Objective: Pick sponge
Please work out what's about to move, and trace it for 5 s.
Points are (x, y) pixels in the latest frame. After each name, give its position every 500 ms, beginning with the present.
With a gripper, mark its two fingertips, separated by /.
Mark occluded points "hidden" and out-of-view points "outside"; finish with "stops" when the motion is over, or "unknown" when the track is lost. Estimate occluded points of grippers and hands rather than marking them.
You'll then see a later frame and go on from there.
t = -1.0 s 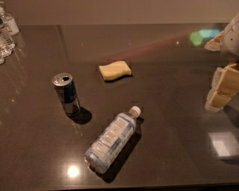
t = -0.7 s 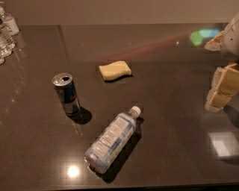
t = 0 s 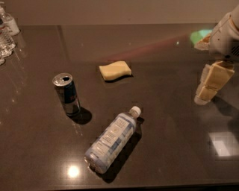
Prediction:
robot gripper with tan fingers: (200, 102)/(196, 47) (188, 96)/(186, 46) (173, 89)/(175, 46) (156, 89)/(159, 49) (142, 88)/(144, 51) (131, 86)/(134, 51) (123, 84)/(126, 51) (120, 85)/(123, 52) (117, 85)/(120, 53) (117, 82)/(119, 57) (116, 80)/(118, 61)

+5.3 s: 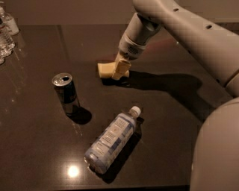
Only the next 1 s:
yellow sponge: (113, 70) (116, 65) (118, 59)
robot gripper with tan fingers: (116, 78)/(118, 63) (119, 73)/(120, 58) (123, 68)/(123, 52)

